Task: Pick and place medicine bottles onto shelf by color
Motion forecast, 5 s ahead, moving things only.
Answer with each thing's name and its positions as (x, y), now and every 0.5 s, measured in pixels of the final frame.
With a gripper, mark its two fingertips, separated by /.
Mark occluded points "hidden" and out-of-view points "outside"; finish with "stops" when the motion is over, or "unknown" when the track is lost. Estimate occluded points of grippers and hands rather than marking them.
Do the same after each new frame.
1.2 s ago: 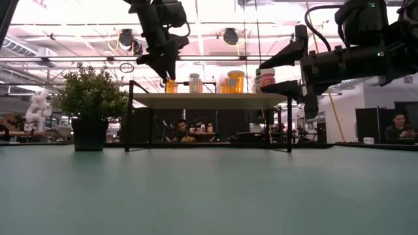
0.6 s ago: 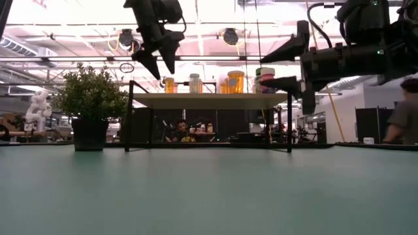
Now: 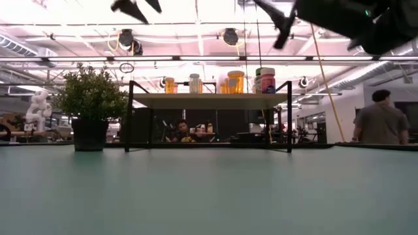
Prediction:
left gripper: (148, 24)/(161, 12) outside outside outside (103, 69)/(101, 68) (104, 66)/(102, 65) (105, 65)/(103, 64) (105, 69)/(103, 68) (107, 71)/(105, 69) (113, 76)/(112, 74) (113, 76)/(112, 74)
right gripper: (253, 0)/(257, 0) outside outside outside (307, 31)/(308, 29) (311, 39)/(312, 37) (313, 47)/(314, 45) (312, 58)/(314, 56) (313, 72)/(314, 70) stops

